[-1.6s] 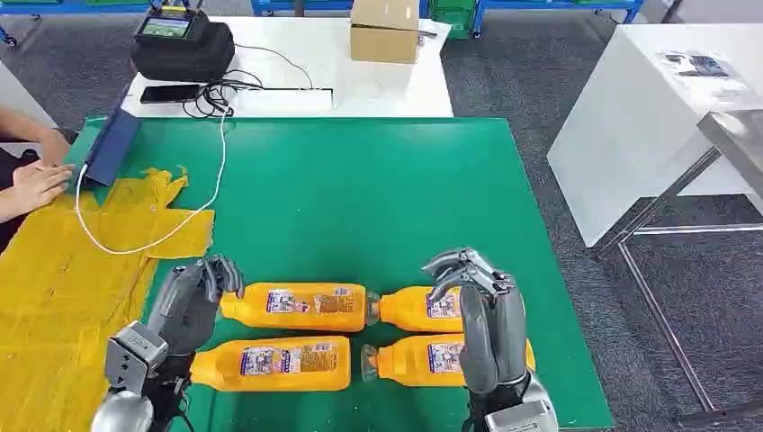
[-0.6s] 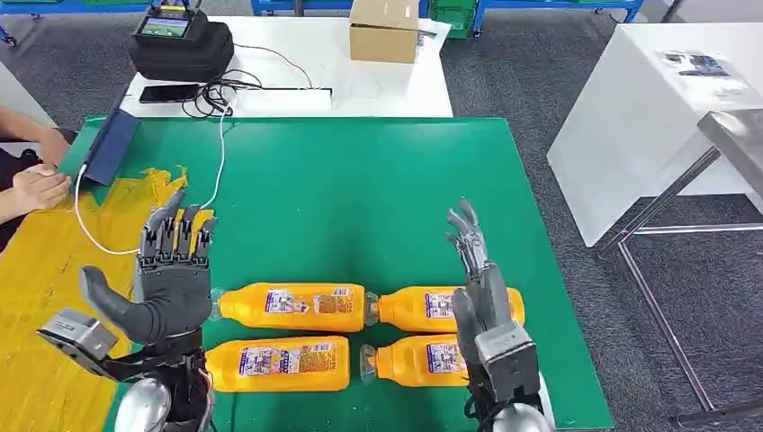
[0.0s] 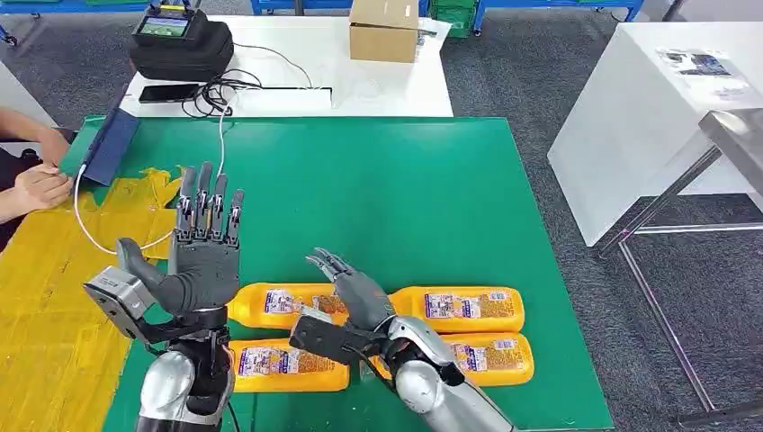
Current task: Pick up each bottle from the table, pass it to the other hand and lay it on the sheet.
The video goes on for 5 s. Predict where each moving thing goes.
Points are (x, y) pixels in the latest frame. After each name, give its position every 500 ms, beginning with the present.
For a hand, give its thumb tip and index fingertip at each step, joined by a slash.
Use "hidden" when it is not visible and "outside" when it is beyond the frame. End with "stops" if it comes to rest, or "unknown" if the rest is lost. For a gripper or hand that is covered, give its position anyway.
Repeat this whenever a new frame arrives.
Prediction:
orange detergent bottle: (266, 364) (266, 364) (266, 364) (265, 364) (263, 364) (262, 360) (262, 338) (254, 336) (234, 326) (258, 301) (310, 257)
orange detergent bottle: (290, 307) (290, 307) (290, 307) (289, 306) (287, 306) (286, 303) (286, 288) (285, 302) stops
left robot hand: (123, 241)/(190, 168) (128, 238)/(194, 167) (133, 235)/(197, 166) (120, 230)/(169, 160) (96, 223)/(119, 151) (68, 218)/(73, 148) (26, 222)/(48, 173) (15, 236)/(36, 186) (12, 263)/(29, 210) (84, 235)/(136, 190) (152, 294)/(197, 208)
right robot hand: (305, 315)/(308, 258) (288, 345)/(278, 290) (271, 376)/(248, 321) (274, 389)/(243, 336) (290, 392)/(254, 339) (298, 390)/(264, 338) (277, 372)/(269, 319) (269, 377)/(267, 320) (257, 386)/(260, 305) (276, 366)/(286, 282) (327, 323)/(339, 245)

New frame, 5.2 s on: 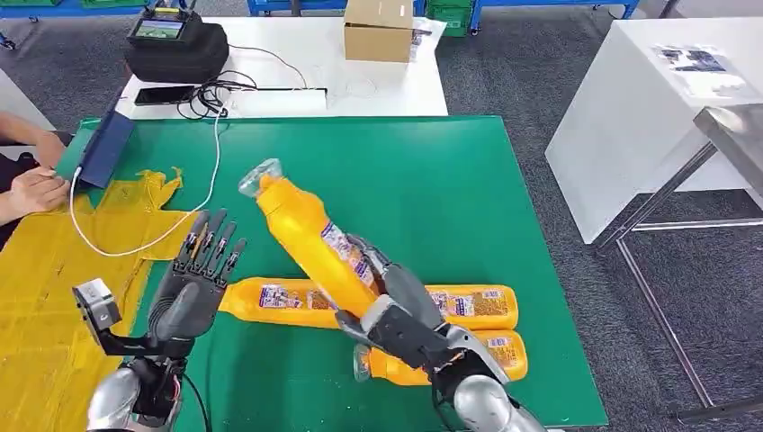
orange detergent bottle: (320, 248) (279, 261) (256, 274) (238, 285) (207, 257) (152, 221) (140, 240) (139, 257) (138, 273) (140, 271) (143, 269)
orange detergent bottle: (285, 302) (285, 302) (285, 302) (285, 302) (278, 295) (268, 289) (268, 293) (271, 296) (273, 300) (276, 304) (278, 308)
left robot hand: (161, 320)/(204, 211) (181, 320)/(198, 209) (212, 297)/(228, 217) (238, 280)/(250, 226) (226, 258)/(195, 216) (202, 226)/(140, 187) (193, 245)/(169, 193) (187, 267)/(182, 205) (181, 289)/(194, 218) (153, 229)/(182, 179) (125, 169)/(169, 139)
right robot hand: (339, 314)/(348, 237) (303, 327)/(310, 249) (278, 334)/(283, 263) (257, 340)/(261, 276) (254, 344)/(255, 280) (257, 349)/(252, 280) (271, 343)/(271, 273) (288, 324)/(292, 255) (305, 306)/(314, 237) (290, 322)/(298, 259) (275, 338)/(282, 281)
person's right hand: (52, 171)/(68, 181) (52, 171)/(68, 181) (52, 171)/(68, 181) (52, 171)/(68, 181) (53, 170)/(68, 181) (53, 170)/(69, 181) (53, 170)/(68, 181) (53, 170)/(69, 181) (54, 169)/(69, 180) (63, 209)/(66, 234) (72, 248)/(63, 288)

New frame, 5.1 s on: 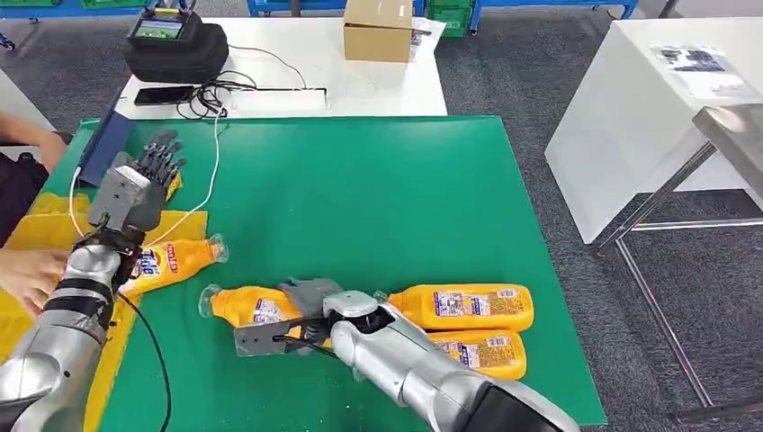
orange detergent bottle: (143, 268) (49, 284) (6, 289) hidden hidden hidden hidden (168, 81) stops
orange detergent bottle: (279, 309) (284, 262) (291, 222) (267, 227) (221, 259) (199, 265) (192, 254) (185, 243) (164, 253) (133, 278) (129, 303)
left robot hand: (119, 158)/(167, 131) (34, 169)/(90, 128) (24, 172)/(84, 131) (79, 198)/(135, 146) (144, 243)/(194, 167) (175, 256)/(207, 178) (183, 246)/(190, 182) (190, 237)/(174, 187) (185, 251)/(160, 205) (172, 280)/(148, 231) (179, 315)/(161, 262)
right robot hand: (272, 341)/(279, 285) (277, 302)/(298, 249) (275, 268)/(317, 217) (249, 278)/(296, 220) (209, 317)/(250, 243) (208, 334)/(240, 255) (233, 337)/(254, 259) (257, 340)/(267, 263) (299, 337)/(302, 257) (352, 329)/(351, 245) (396, 343)/(390, 251)
person's right hand: (74, 255)/(62, 298) outside (17, 272)/(12, 301) outside outside outside outside (29, 134)/(29, 153) (34, 151)/(37, 167) (44, 180)/(51, 191) (49, 198)/(58, 206)

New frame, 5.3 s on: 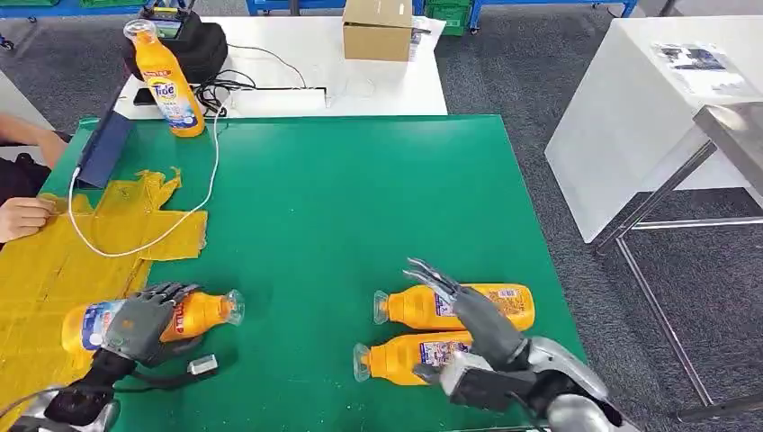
orange detergent bottle: (150, 320) (142, 316) (150, 311) (100, 309) (14, 308) (14, 306) hidden (30, 148) (157, 103) (165, 99) (163, 99)
orange detergent bottle: (445, 358) (440, 357) (440, 357) (441, 358) (463, 404) (445, 400) (367, 333) (329, 245) (312, 254) (267, 245) (244, 244)
left robot hand: (200, 340)/(191, 285) (195, 339)/(184, 265) (153, 298)/(184, 224) (88, 242)/(148, 200) (103, 208)/(156, 173) (104, 206)/(163, 171) (91, 226)/(159, 181) (150, 239)/(200, 171) (212, 277)/(229, 167) (246, 265)/(247, 167) (252, 272)/(257, 173)
right robot hand: (415, 370)/(404, 272) (459, 412)/(439, 342) (463, 403)/(446, 331) (458, 396)/(444, 331) (477, 430)/(475, 371) (464, 426)/(460, 371) (392, 393)/(395, 321) (341, 319)/(367, 249) (324, 315)/(351, 252) (278, 311)/(304, 244) (253, 311)/(280, 243)
person's right hand: (48, 199)/(56, 208) (48, 203)/(56, 211) (83, 282)/(64, 308) (52, 284)/(36, 315) outside (64, 285)/(38, 322) outside outside (145, 67)/(167, 78) (120, 77)/(138, 90) (73, 151)/(87, 160)
person's left hand: (45, 160)/(55, 167) (50, 165)/(60, 172) (51, 160)/(60, 167) (51, 160)/(60, 167) (56, 160)/(64, 167) (51, 163)/(60, 170) (33, 169)/(43, 178) outside (50, 155)/(57, 162) stops

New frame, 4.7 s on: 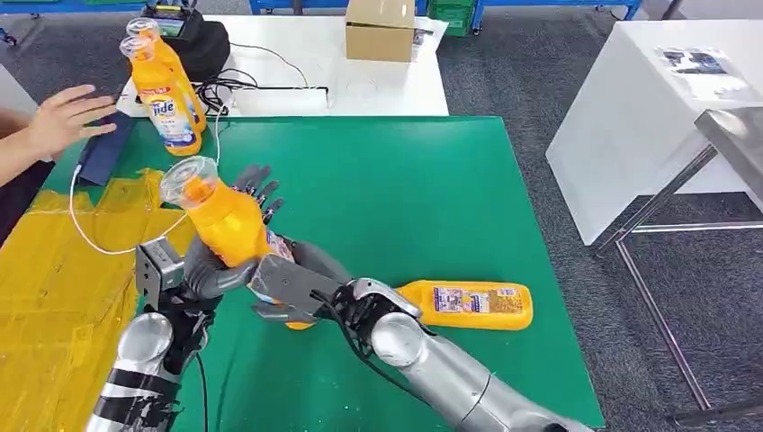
orange detergent bottle: (168, 81) (168, 81) (168, 81) (168, 81) (168, 81) (168, 81) (173, 83) (176, 84) (176, 84) (169, 92) (153, 99)
orange detergent bottle: (163, 99) (163, 99) (163, 99) (163, 99) (163, 99) (163, 99) (167, 101) (169, 103) (169, 103) (162, 111) (145, 118)
orange detergent bottle: (243, 241) (244, 246) (245, 248) (252, 250) (215, 266) (148, 292) (130, 299) (136, 295) (138, 293) (202, 296) (266, 310)
orange detergent bottle: (455, 304) (455, 304) (455, 304) (455, 304) (455, 304) (455, 304) (455, 304) (458, 304) (459, 303) (435, 295) (406, 279)
left robot hand: (254, 265)/(254, 168) (250, 277)/(259, 175) (252, 277)/(263, 198) (261, 281)/(273, 211) (241, 291)/(238, 228) (188, 312)/(176, 256) (165, 319)/(164, 254) (167, 314)/(171, 239) (170, 315)/(173, 236) (169, 265)/(188, 205) (140, 183)/(186, 145)
right robot hand: (254, 309)/(281, 240) (253, 311)/(279, 245) (253, 312)/(282, 247) (260, 315)/(289, 252) (326, 294)/(336, 230) (446, 285)/(434, 214) (508, 311)/(495, 246) (506, 327)/(493, 270) (498, 332)/(489, 278) (463, 321)/(470, 267) (427, 303)/(448, 249)
person's right hand: (93, 87)/(114, 99) (60, 193)/(69, 200) (58, 193)/(67, 201) (57, 193)/(67, 202) (57, 193)/(67, 202) (57, 195)/(66, 203) (52, 193)/(61, 201) (60, 234)/(52, 249) (76, 271)/(55, 288) (64, 280)/(41, 295) outside
person's left hand: (48, 155)/(57, 162) (48, 155)/(57, 164) (48, 155)/(57, 164) (48, 155)/(57, 164) (48, 155)/(57, 164) (47, 156)/(57, 165) (53, 157)/(62, 164) (60, 156)/(68, 163) (62, 155)/(69, 162) (52, 165)/(60, 172) (34, 176)/(43, 184)

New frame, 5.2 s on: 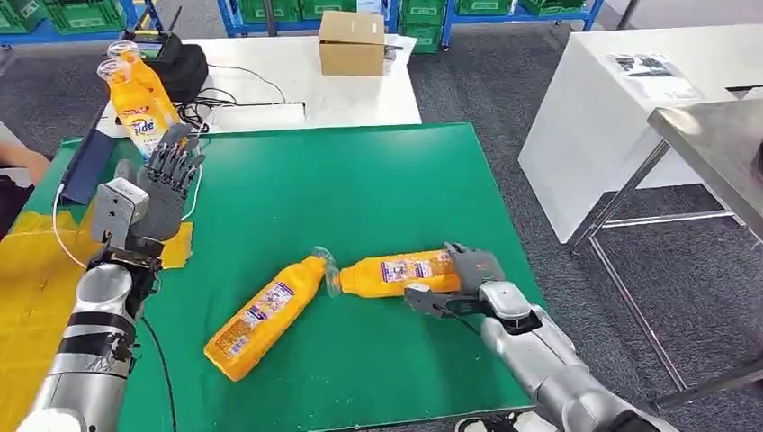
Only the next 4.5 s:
orange detergent bottle: (148, 98) (148, 95) (153, 87) stops
orange detergent bottle: (139, 117) (139, 116) (145, 108) stops
orange detergent bottle: (267, 316) (262, 315) (265, 311) (252, 307) (224, 298) (2, 326) hidden (126, 123) (140, 126) (142, 126)
orange detergent bottle: (402, 273) (401, 263) (386, 267) (378, 257) (373, 237) (292, 220) (224, 241) (244, 241) (249, 244) (253, 240)
left robot hand: (124, 164)/(176, 125) (126, 181)/(176, 148) (118, 200)/(175, 162) (116, 209)/(177, 171) (119, 215)/(186, 180) (181, 249)/(227, 209) (246, 280)/(265, 202) (265, 287)/(282, 213) (271, 288)/(272, 228) (277, 284)/(252, 230)
right robot hand: (424, 298)/(446, 246) (424, 295)/(447, 246) (418, 313)/(434, 266) (411, 319)/(426, 266) (402, 309)/(421, 254) (336, 302)/(358, 235) (286, 326)/(298, 252) (277, 334)/(302, 264) stops
person's right hand: outside outside (48, 239)/(62, 251) (114, 255)/(127, 270) (224, 282)/(235, 303) outside outside (153, 134)/(168, 150) (167, 140)/(180, 156) outside
person's left hand: (29, 177)/(37, 185) (29, 174)/(37, 183) (35, 164)/(44, 172) (40, 155)/(51, 160) (43, 148)/(57, 148) (39, 155)/(48, 161) (31, 164)/(39, 172) (37, 152)/(51, 155) (38, 153)/(50, 157) (35, 159)/(43, 166)

